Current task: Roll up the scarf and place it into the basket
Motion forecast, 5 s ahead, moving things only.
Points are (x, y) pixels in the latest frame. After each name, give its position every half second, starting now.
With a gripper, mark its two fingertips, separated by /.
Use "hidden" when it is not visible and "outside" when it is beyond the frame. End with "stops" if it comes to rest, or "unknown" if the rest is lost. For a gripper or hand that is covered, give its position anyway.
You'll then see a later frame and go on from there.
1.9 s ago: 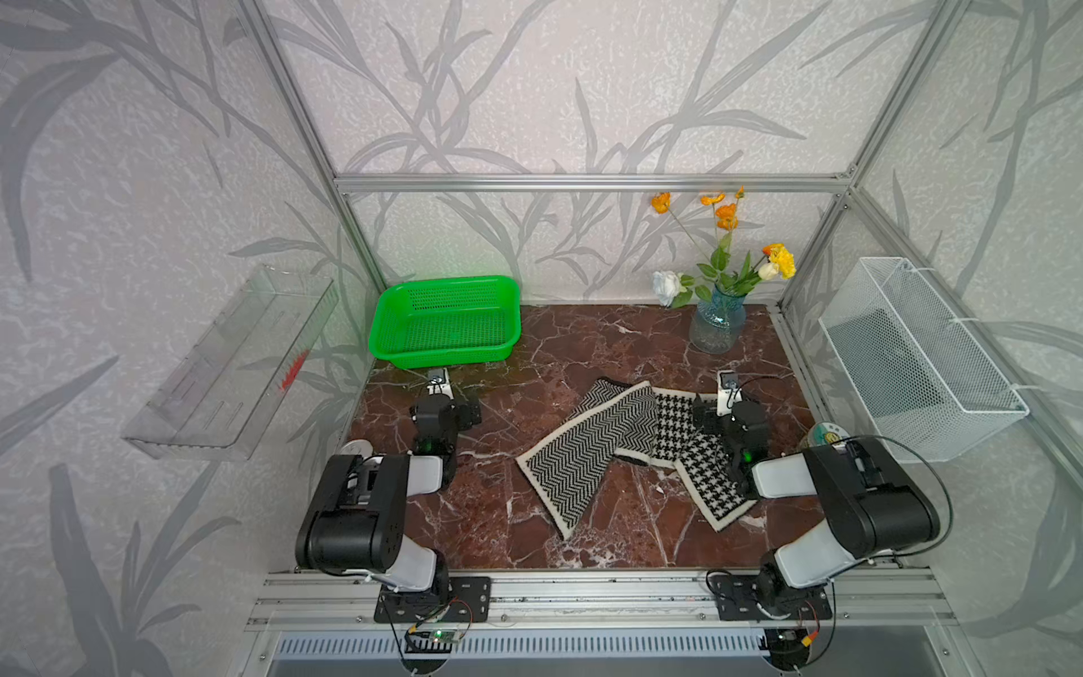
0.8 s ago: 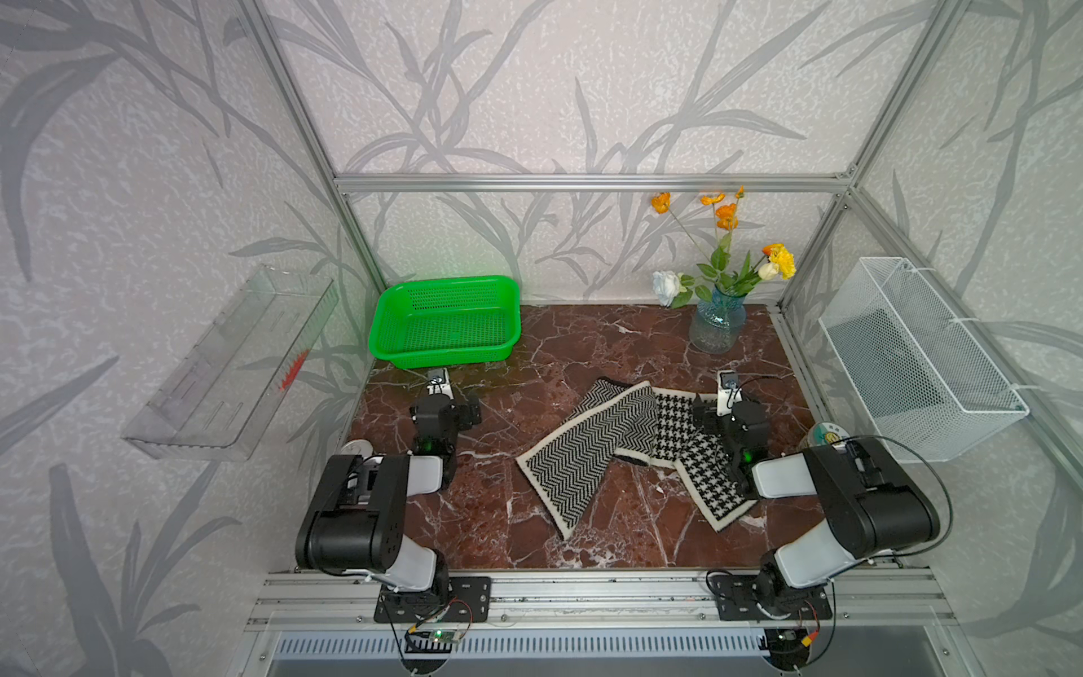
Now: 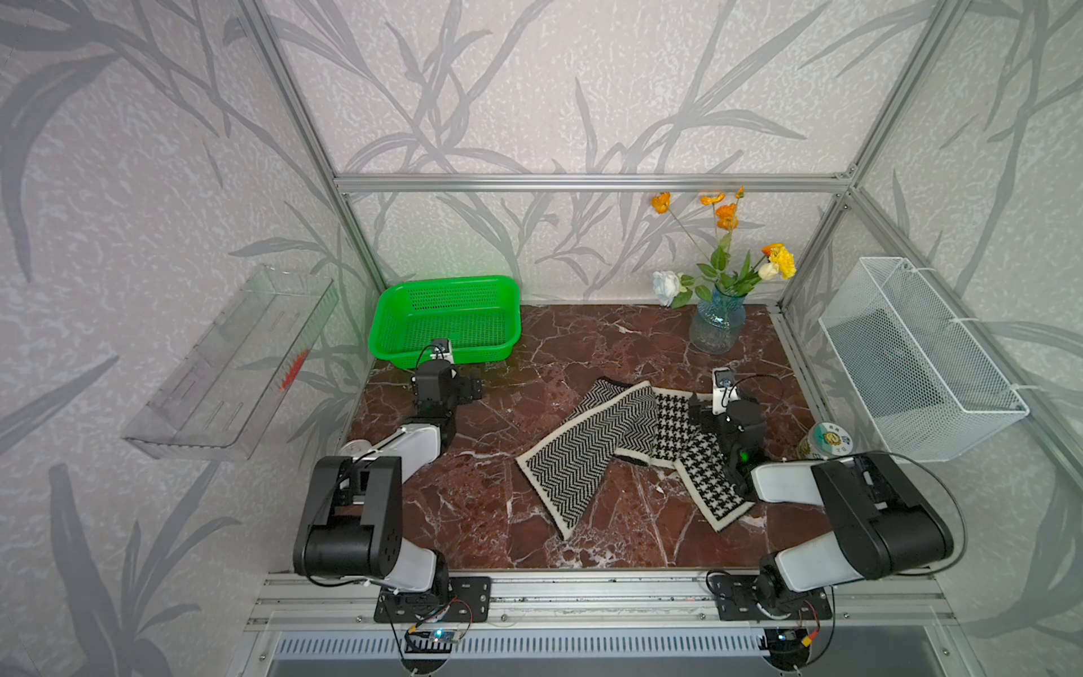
black and white patterned scarf: (638, 440) (638, 440) (638, 440) (638, 440) (638, 440) (646, 440) (635, 438) (625, 436) (615, 434) (606, 432) (584, 418)
left gripper: (482, 394)/(479, 377) (525, 376)/(523, 357) (532, 415)/(536, 396) (539, 455)/(550, 435) (543, 489)/(555, 464) (558, 467)/(565, 454) (533, 445)/(540, 432) (523, 432)/(529, 420) (513, 420)/(519, 409) (505, 413)/(510, 402) (484, 401)/(489, 391)
right gripper: (690, 420)/(692, 401) (690, 415)/(692, 394) (698, 443)/(700, 421) (705, 472)/(708, 447) (711, 489)/(712, 462) (711, 494)/(712, 469) (707, 491)/(709, 469) (700, 489)/(702, 470) (693, 488)/(695, 470) (688, 484)/(690, 469) (694, 435)/(696, 421)

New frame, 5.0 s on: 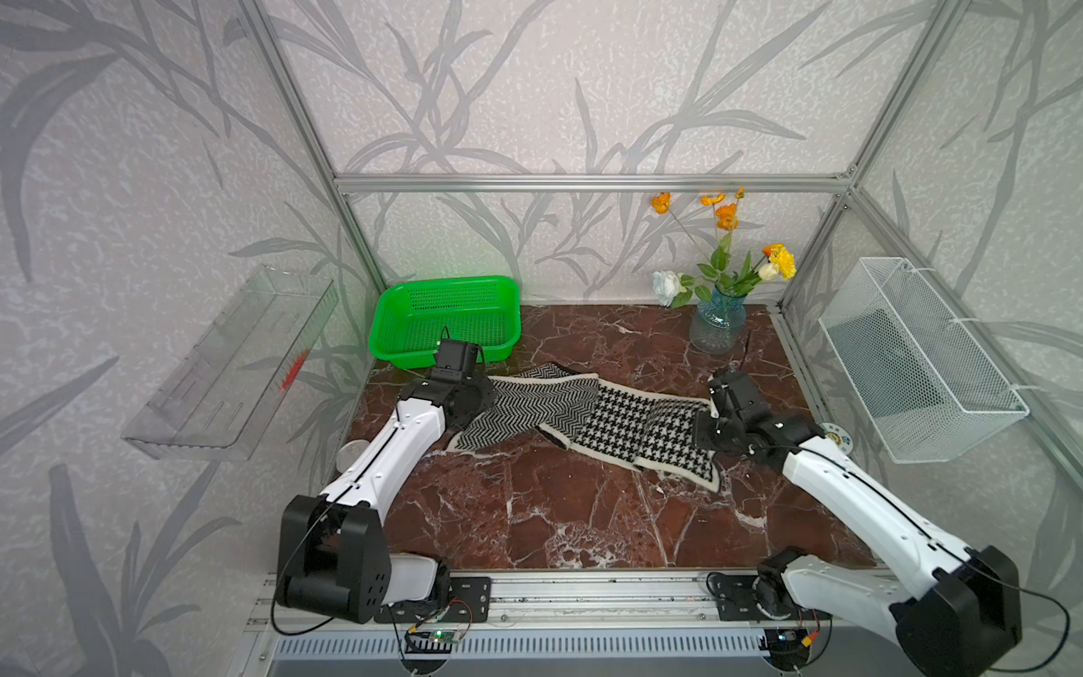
black and white patterned scarf: (584, 418) (609, 406) (607, 399) (620, 407) (623, 424) (622, 434) (615, 432) (607, 430) (641, 438) (667, 440) (655, 440)
left gripper: (484, 401)/(489, 391) (467, 371)/(470, 361) (430, 366)/(433, 355) (421, 364)/(422, 354) (430, 376)/(425, 359) (481, 390)/(475, 371) (597, 410)/(597, 392) (712, 430)/(719, 413) (756, 447)/(758, 433) (767, 447)/(765, 433) (649, 441)/(662, 427)
right gripper: (694, 435)/(696, 421) (758, 386)/(761, 374) (800, 364)/(804, 352) (831, 348)/(836, 336) (815, 345)/(819, 334) (795, 337)/(798, 327) (767, 322)/(769, 312) (739, 306)/(741, 296) (743, 308)/(745, 298) (733, 308)/(734, 298) (699, 328)/(701, 318)

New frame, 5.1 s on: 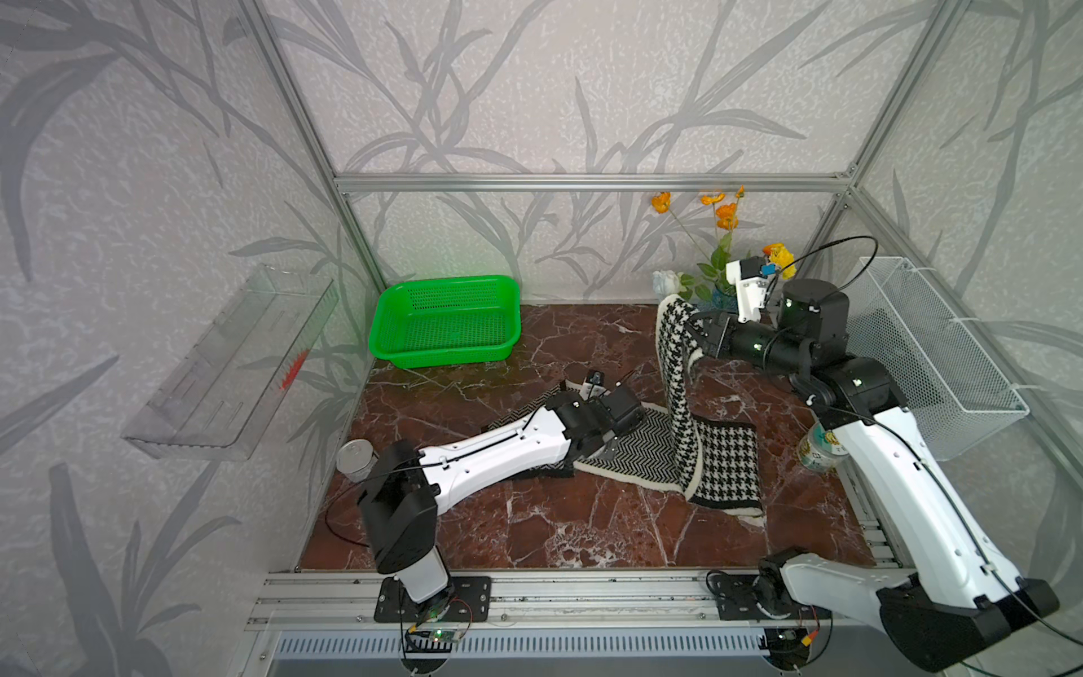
black and white patterned scarf: (652, 440) (645, 438) (643, 437) (642, 437) (641, 437) (643, 437) (652, 435) (651, 432) (621, 431) (602, 430) (591, 429)
left gripper: (618, 440)/(635, 425) (583, 471)/(599, 459) (569, 479)/(586, 468) (565, 475)/(581, 465) (561, 475)/(576, 466) (566, 473)/(578, 461) (596, 427)/(596, 414) (580, 385)/(576, 378) (489, 382)/(486, 375) (462, 408)/(460, 400) (441, 423)/(444, 411)
right gripper: (690, 333)/(692, 323) (671, 336)/(672, 326) (667, 337)/(668, 327) (667, 338)/(668, 328) (666, 339)/(668, 329) (666, 337)/(668, 327) (677, 324)/(678, 314) (683, 311)/(685, 301) (643, 321)/(645, 311) (611, 330)/(613, 320) (576, 328)/(578, 318)

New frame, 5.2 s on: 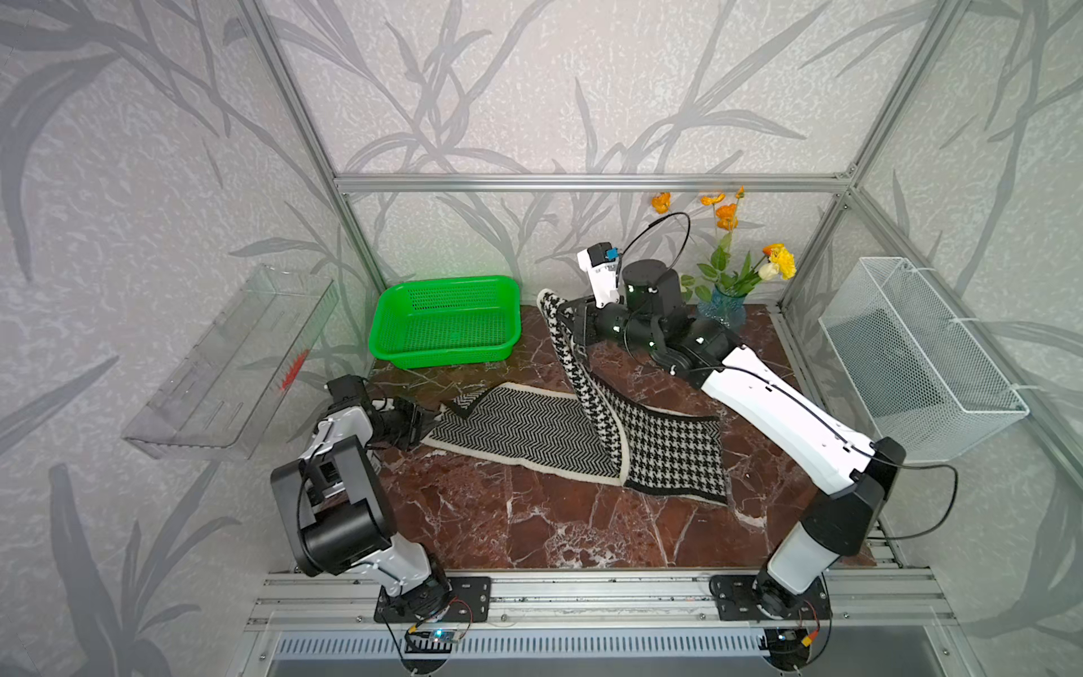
black and white patterned scarf: (589, 428) (577, 427) (570, 428) (567, 426) (568, 424) (570, 421) (572, 420) (574, 420) (570, 424) stops
left gripper: (435, 427)/(440, 413) (419, 417)/(434, 396) (423, 402)/(430, 381) (425, 396)/(426, 376) (425, 396)/(426, 376) (425, 396)/(426, 376) (425, 396)/(426, 376) (425, 396)/(426, 376) (425, 395)/(427, 376) (434, 394)/(435, 375) (478, 391)/(467, 368)
right gripper: (563, 325)/(565, 315) (517, 334)/(519, 324) (486, 345)/(487, 335) (490, 334)/(490, 324) (512, 311)/(512, 301) (534, 293)/(534, 283) (553, 278)/(553, 268) (560, 272)/(560, 262) (525, 320)/(525, 310) (496, 359)/(496, 349) (486, 362)/(486, 352)

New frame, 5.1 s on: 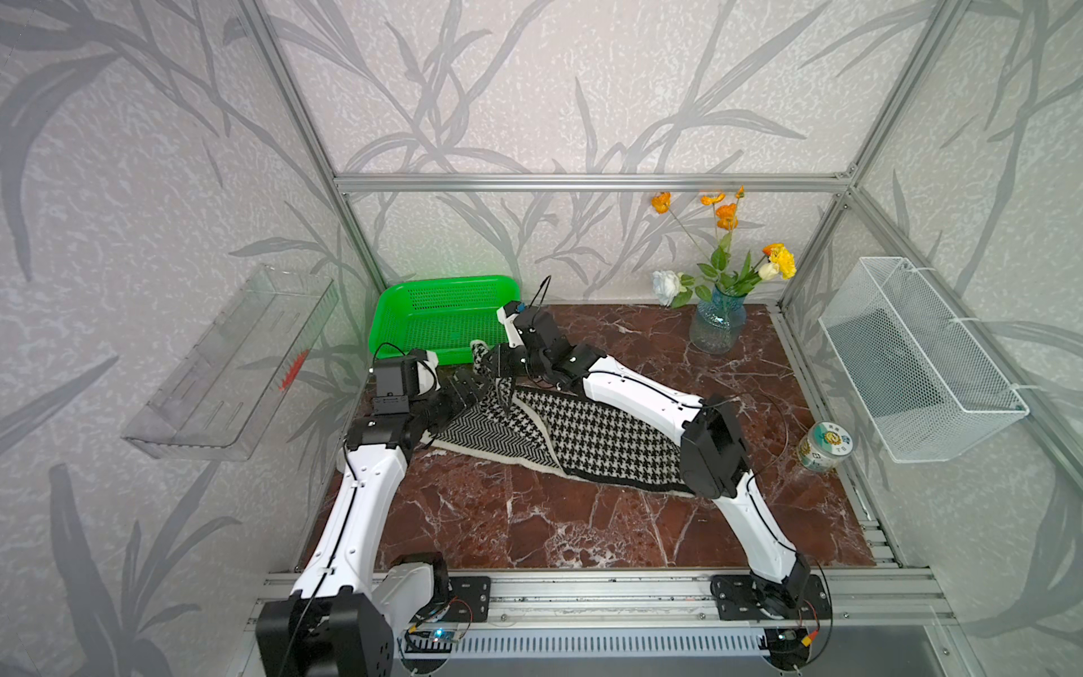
black and white patterned scarf: (565, 430) (565, 430) (565, 430) (565, 430) (565, 430) (566, 430) (567, 428) (577, 419) (607, 409) (622, 401) (626, 396)
left gripper: (487, 391)/(474, 367) (506, 401)/(494, 377) (509, 392)/(499, 369) (511, 385)/(502, 368) (513, 379)/(504, 367) (520, 377)/(512, 366) (538, 364)/(530, 353) (614, 318)/(602, 297) (738, 299)/(712, 257) (761, 270)/(734, 229) (765, 257)/(736, 215)
right gripper: (484, 362)/(484, 352) (482, 355)/(482, 345) (482, 357)/(482, 347) (486, 359)/(486, 346) (489, 361)/(489, 344) (500, 353)/(501, 332) (534, 350)/(534, 327) (627, 366)/(624, 342) (692, 394)/(693, 368) (687, 437)/(677, 406) (648, 482)/(636, 445)

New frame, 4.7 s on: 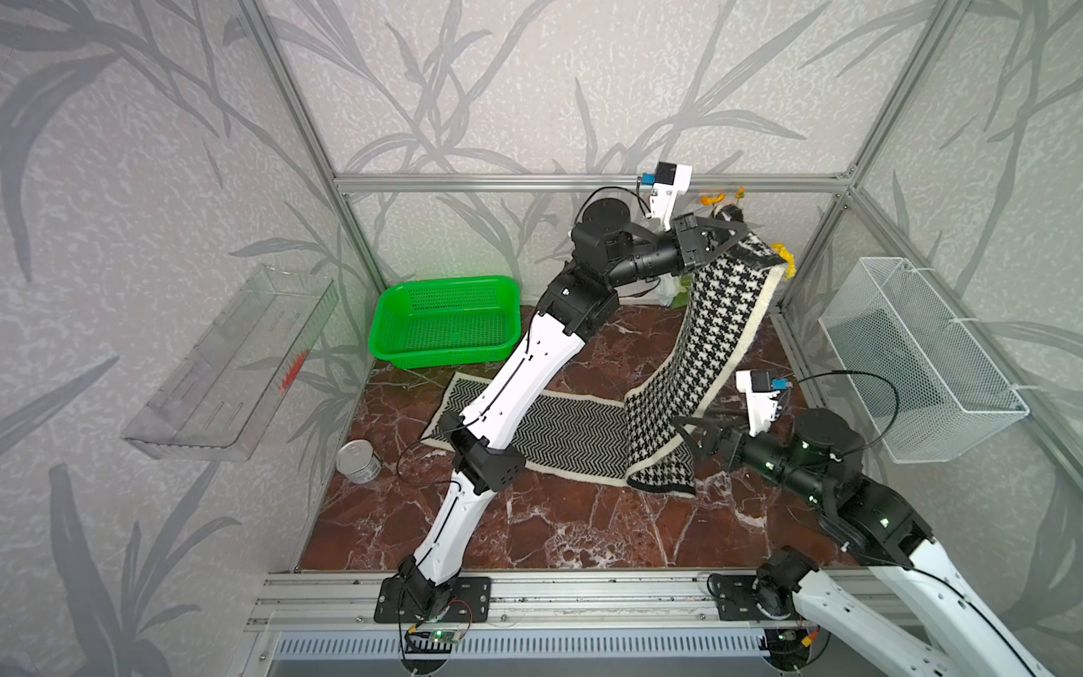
black and white patterned scarf: (628, 398) (625, 395) (623, 394) (625, 394) (623, 396) (601, 405) (577, 421) (574, 427) stops
left gripper: (770, 259)/(743, 218) (764, 258)/(735, 215) (761, 258)/(731, 211) (756, 251)/(720, 197) (725, 267)/(694, 211) (652, 266)/(633, 225) (582, 306)/(570, 274) (520, 344)/(518, 311) (470, 385)/(467, 367) (452, 416)/(454, 399) (435, 411)/(446, 388)
right gripper: (685, 454)/(670, 421) (632, 473)/(619, 438) (599, 452)/(582, 421) (603, 436)/(590, 407) (649, 425)/(638, 393) (630, 450)/(613, 420) (641, 457)/(623, 425) (679, 443)/(672, 416) (702, 445)/(700, 419) (700, 445)/(698, 421) (692, 448)/(691, 424)

